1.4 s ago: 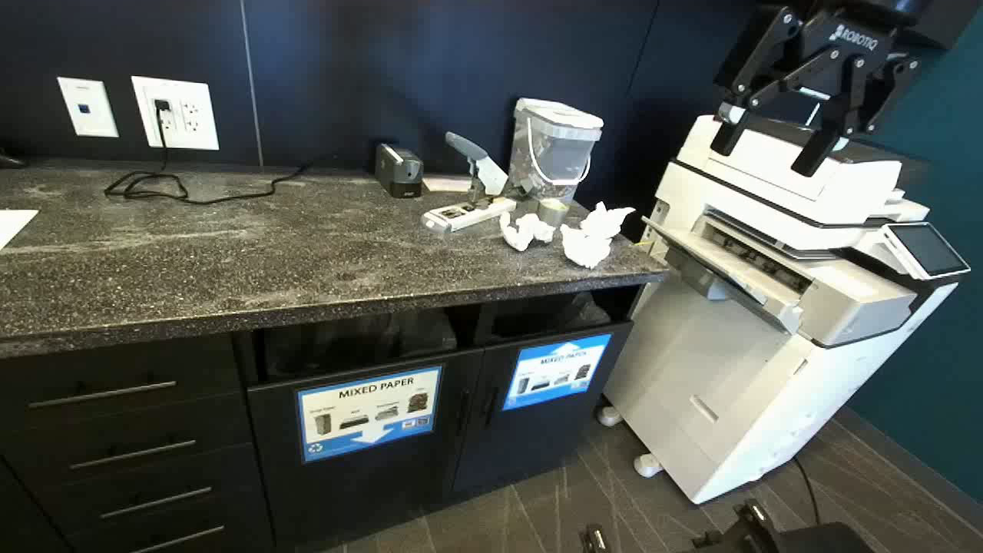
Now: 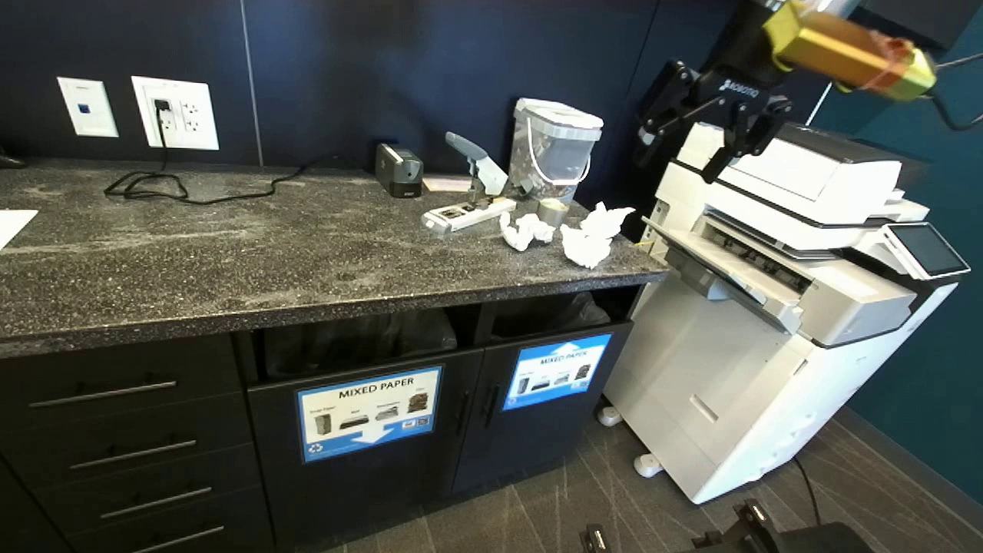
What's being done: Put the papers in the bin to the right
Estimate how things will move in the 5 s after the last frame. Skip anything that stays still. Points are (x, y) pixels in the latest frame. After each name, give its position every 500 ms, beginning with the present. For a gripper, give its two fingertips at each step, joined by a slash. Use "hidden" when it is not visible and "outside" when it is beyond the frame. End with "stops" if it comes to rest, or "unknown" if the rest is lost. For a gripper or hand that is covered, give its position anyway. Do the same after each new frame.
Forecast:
gripper: (702, 177)/(640, 164) (630, 196)/(579, 193) (624, 204)/(580, 205) (616, 216)/(578, 213) (612, 231)/(577, 229) (610, 237)/(576, 237) (611, 239)/(578, 241) (611, 251)/(578, 252) (609, 257)/(576, 258) (609, 256)/(577, 258) (600, 260)/(584, 260)

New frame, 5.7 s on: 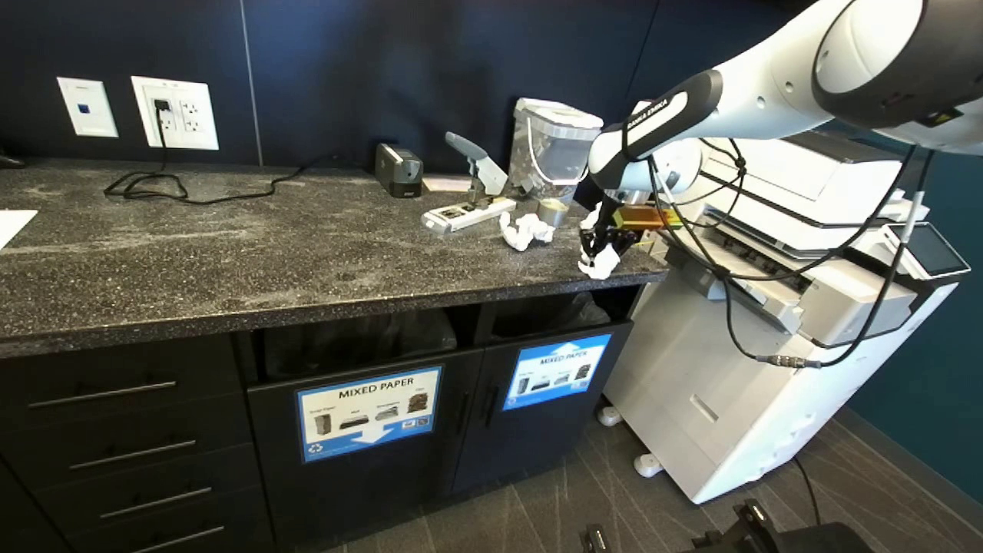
crumpled white paper ball: (599, 261) (605, 268) (603, 304) (596, 333) (580, 342) (571, 353) (566, 355) (560, 339) (558, 324) (552, 318) (542, 315)
gripper: (601, 268)/(595, 268) (608, 277)/(601, 277) (612, 304)/(605, 305) (596, 343)/(589, 343) (575, 356)/(567, 356) (565, 364)/(558, 365) (561, 364)/(554, 366) (557, 347)/(550, 348) (559, 323)/(552, 323) (553, 322)/(547, 321) (544, 316)/(538, 315)

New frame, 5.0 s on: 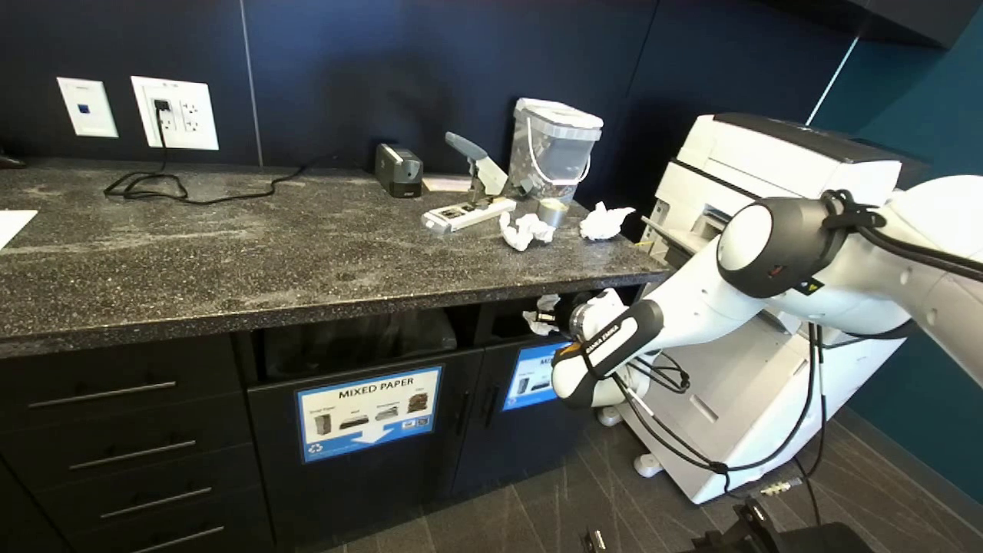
gripper: (544, 316)/(538, 315) (538, 307)/(532, 306) (538, 306)/(531, 305) (547, 308)/(524, 304) (550, 314)/(521, 311) (553, 309)/(524, 310) (564, 317)/(535, 321) (581, 313)/(550, 319) (595, 290)/(564, 296) (579, 246)/(545, 247) (553, 248)/(515, 243)

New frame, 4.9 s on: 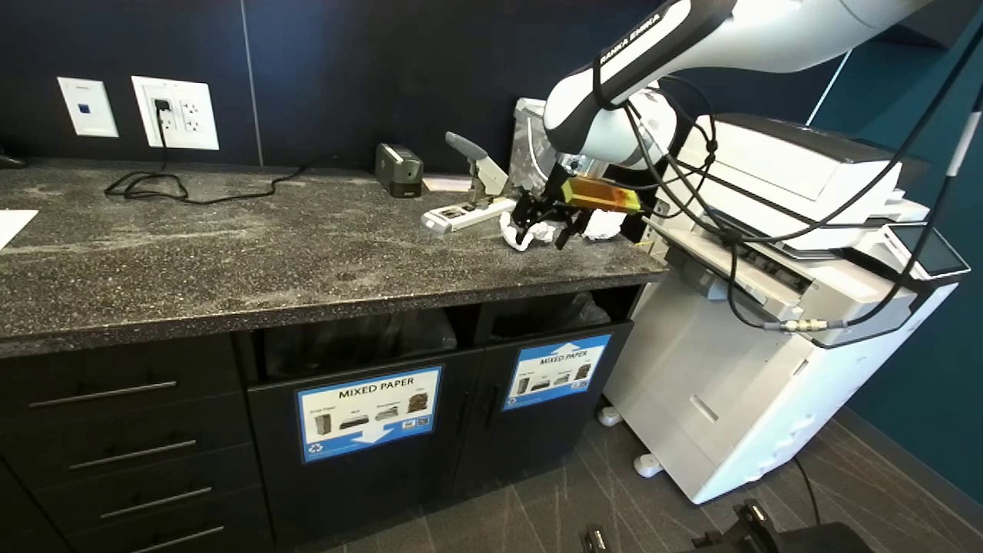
gripper: (559, 245)/(522, 242) (545, 246)/(507, 237) (551, 230)/(513, 218) (553, 237)/(519, 222) (545, 239)/(514, 222) (547, 241)/(516, 225) (547, 239)/(516, 223) (540, 238)/(521, 228) (533, 236)/(528, 233) (537, 242)/(530, 240) (545, 242)/(538, 241)

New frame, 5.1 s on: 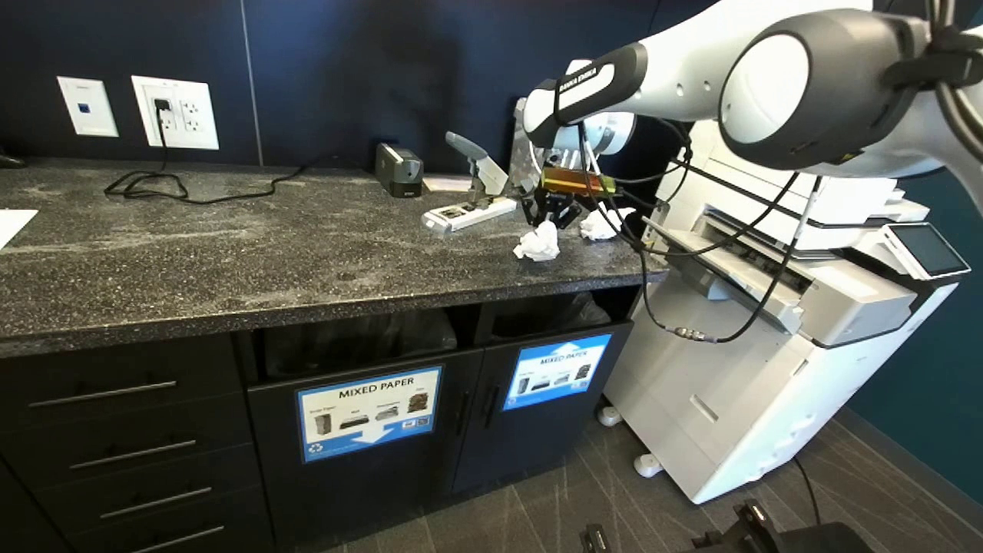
crumpled white paper ball: (538, 243) (560, 250) (593, 287) (597, 314) (598, 336) (583, 332) (576, 332) (564, 334) (562, 324) stops
gripper: (546, 241)/(540, 240) (561, 246)/(554, 246) (590, 284)/(583, 285) (607, 318)/(601, 319) (594, 330)/(588, 331) (583, 324)/(577, 325) (574, 322)/(569, 323) (567, 326)/(562, 326) (568, 311)/(563, 310) (570, 299)/(564, 297) (569, 305)/(564, 302)

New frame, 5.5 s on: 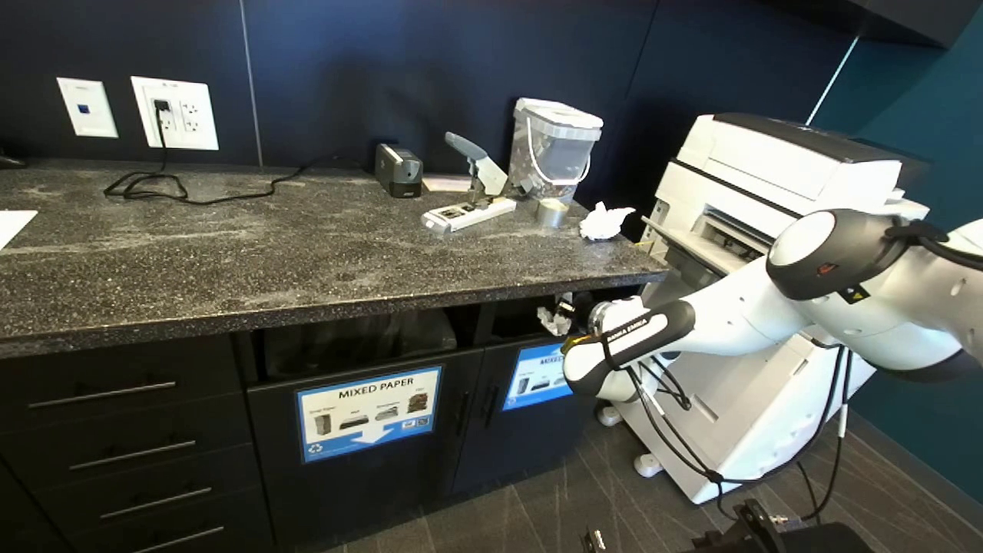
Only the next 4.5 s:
gripper: (560, 310)/(556, 307) (549, 305)/(544, 303) (549, 307)/(539, 301) (558, 310)/(534, 298) (550, 324)/(522, 321) (548, 330)/(525, 342) (566, 333)/(546, 351) (607, 335)/(581, 353) (665, 333)/(636, 351) (669, 261)/(635, 273)

